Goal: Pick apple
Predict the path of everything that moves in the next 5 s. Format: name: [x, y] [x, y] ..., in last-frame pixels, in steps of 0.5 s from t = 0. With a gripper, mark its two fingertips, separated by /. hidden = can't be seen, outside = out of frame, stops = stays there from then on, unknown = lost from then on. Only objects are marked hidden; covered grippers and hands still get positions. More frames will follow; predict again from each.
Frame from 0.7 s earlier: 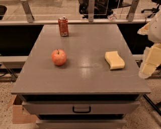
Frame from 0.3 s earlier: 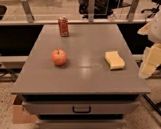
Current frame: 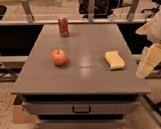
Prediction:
robot gripper: [139, 76]/[136, 32] [118, 74]/[119, 33] [106, 74]/[109, 34] [98, 76]/[103, 36] [91, 76]/[98, 39] [84, 74]/[94, 41] [78, 73]/[89, 43] [71, 70]/[83, 43] [65, 69]/[76, 43] [61, 68]/[70, 43] [58, 66]/[64, 47]

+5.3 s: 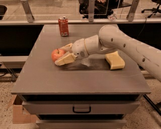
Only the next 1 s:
red apple: [59, 57] [61, 54] [66, 45]
robot gripper: [57, 63]/[59, 50] [58, 61]/[61, 47] [63, 53]/[67, 38]

